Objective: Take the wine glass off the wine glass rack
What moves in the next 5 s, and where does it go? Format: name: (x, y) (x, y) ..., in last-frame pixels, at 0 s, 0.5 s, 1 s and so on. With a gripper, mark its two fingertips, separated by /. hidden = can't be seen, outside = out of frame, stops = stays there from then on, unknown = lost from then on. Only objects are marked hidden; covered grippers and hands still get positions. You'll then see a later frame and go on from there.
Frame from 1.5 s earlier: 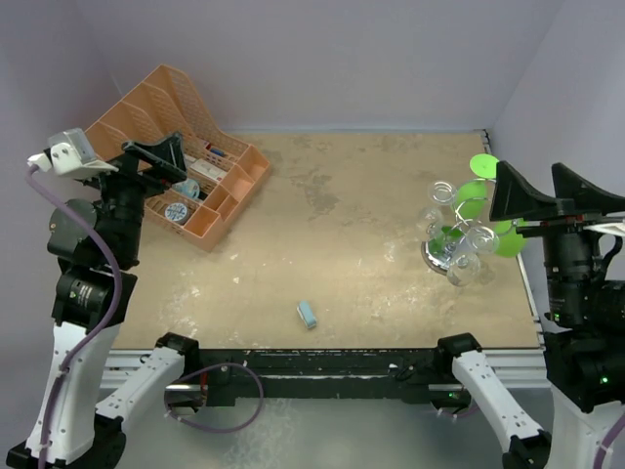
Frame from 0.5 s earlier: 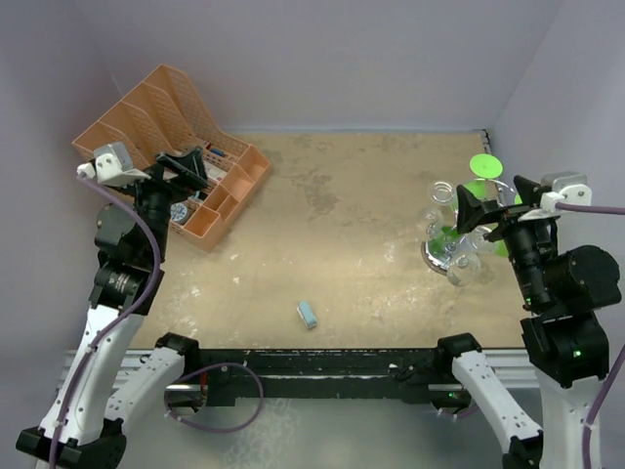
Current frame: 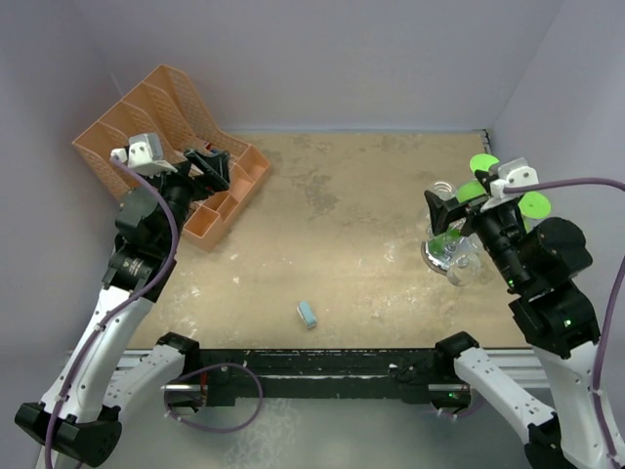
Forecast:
robot's right gripper: (426, 188)/(472, 169) (405, 183)/(446, 169) (407, 183)/(439, 177) (417, 182)/(449, 180) (415, 187)/(451, 183) (416, 189)/(451, 184) (421, 193)/(450, 188) (426, 193)/(449, 189) (429, 192)/(447, 189) (433, 191)/(445, 189) (436, 187)/(442, 185)

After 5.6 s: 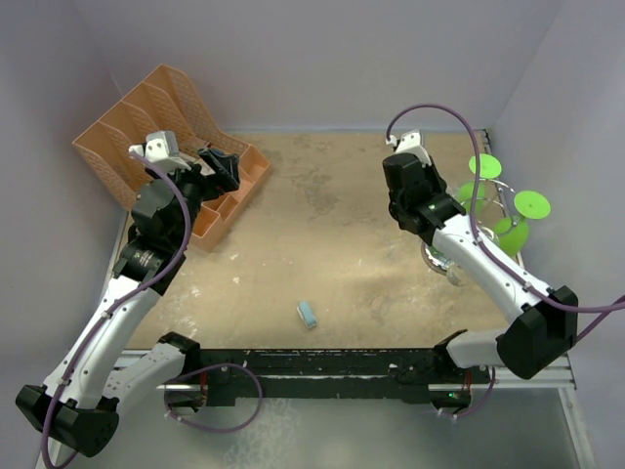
clear wine glass: (434, 210) (433, 209) (397, 189) (355, 173) (324, 186) (321, 194) (322, 196) (321, 200) (314, 202) (309, 203) (306, 202)
robot's left gripper: (200, 163)/(235, 155) (201, 163)/(236, 155) (201, 163)/(236, 155) (203, 168)/(237, 157) (223, 186)/(253, 175) (262, 202)/(279, 198) (255, 203)/(273, 200) (266, 197)/(280, 197) (275, 205)/(283, 203) (271, 206)/(277, 206) (277, 207)/(280, 206)
robot's right gripper: (443, 182)/(444, 182) (441, 179)/(442, 179) (432, 174)/(433, 173) (404, 153)/(405, 153) (370, 179)/(371, 179) (365, 181)/(365, 181) (384, 176)/(385, 176) (370, 186)/(371, 185) (359, 187)/(360, 187) (351, 189)/(352, 189) (347, 190)/(347, 190)

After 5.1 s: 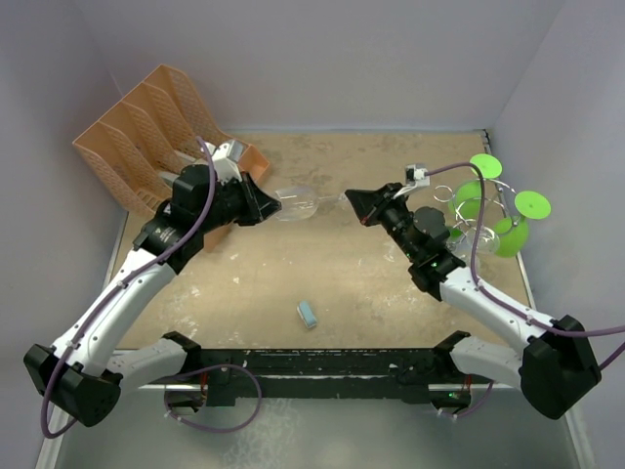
clear wine glass: (306, 202) (292, 210) (283, 207) (275, 201) (263, 200) (251, 198) (246, 194) stops
robot's left gripper: (279, 205)/(280, 205) (269, 210)/(270, 209) (261, 208)/(262, 208) (261, 187)/(263, 187) (242, 188)/(243, 188) (237, 188)/(240, 188) (230, 182)/(243, 182) (213, 156)/(243, 152) (244, 156)/(273, 156) (275, 185)/(303, 191) (274, 190)/(304, 199)
robot's right gripper: (347, 191)/(348, 190) (338, 192)/(352, 191) (356, 165)/(385, 175) (370, 171)/(401, 179) (381, 173)/(413, 178) (378, 175)/(411, 179) (379, 176)/(412, 180) (387, 170)/(424, 173) (400, 172)/(443, 175) (408, 166)/(451, 172) (437, 156)/(473, 161)

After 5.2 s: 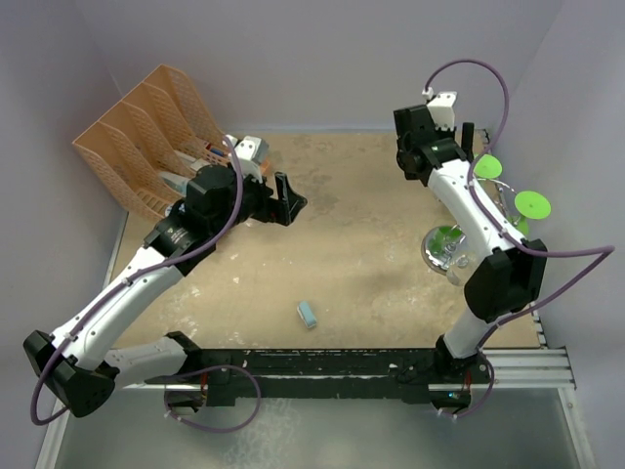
green wine glass: (475, 191) (473, 191) (473, 191) (473, 191) (470, 188) (470, 186) (470, 184) (470, 182) (466, 174) (456, 162) (436, 143)
robot's right gripper: (442, 155)/(475, 158) (460, 162)/(483, 163) (467, 163)/(487, 165) (476, 162)/(487, 163) (481, 159)/(485, 159) (487, 156)/(488, 156) (488, 157)/(489, 157) (488, 158)/(489, 158) (487, 155)/(487, 155) (482, 145)/(482, 145) (460, 124)/(460, 124)

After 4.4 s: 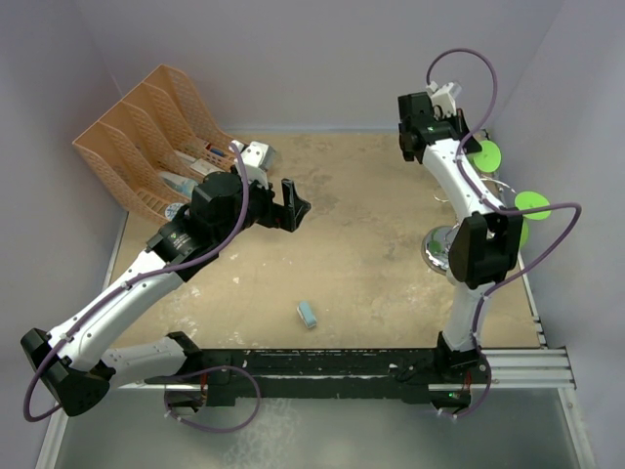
green wine glass: (458, 165) (442, 146) (393, 129) (354, 122) (340, 137) (327, 153) (322, 162) (318, 172) (316, 176) (310, 178) (312, 191)
robot's left gripper: (276, 193)/(309, 204) (276, 194)/(308, 206) (276, 196)/(307, 206) (266, 195)/(296, 203) (244, 180)/(277, 181) (267, 181)/(291, 180) (274, 178)/(291, 177) (271, 177)/(291, 174) (288, 177)/(292, 177) (286, 181)/(287, 180) (291, 193)/(292, 193)
robot's right gripper: (482, 146)/(482, 146) (467, 128)/(468, 128) (419, 108)/(420, 108) (403, 119)/(403, 119) (392, 144)/(392, 144) (377, 147)/(377, 147) (371, 150)/(371, 150) (364, 160)/(364, 160) (361, 163)/(361, 163) (358, 171)/(371, 168) (388, 157)/(416, 156)

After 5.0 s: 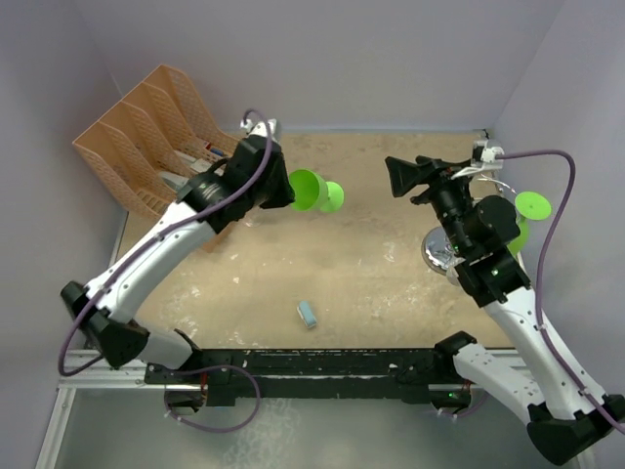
green wine glass: (312, 191) (295, 197) (285, 200) (283, 202) stops
robot's left gripper: (291, 193)/(292, 193) (266, 197)/(267, 197) (271, 199)/(272, 198) (267, 200)/(269, 200) (261, 198)/(270, 198) (245, 171)/(266, 167) (251, 179)/(273, 178) (263, 199)/(285, 204) (261, 201)/(286, 209) (268, 212)/(300, 228) (267, 223)/(305, 241)
robot's right gripper: (389, 157)/(416, 156) (399, 163)/(434, 163) (409, 164)/(446, 165) (417, 167)/(454, 169) (416, 168)/(453, 171) (413, 174)/(450, 176) (406, 187)/(443, 190) (431, 142)/(473, 155) (516, 107)/(554, 130) (550, 136)/(587, 166) (531, 172)/(568, 198)

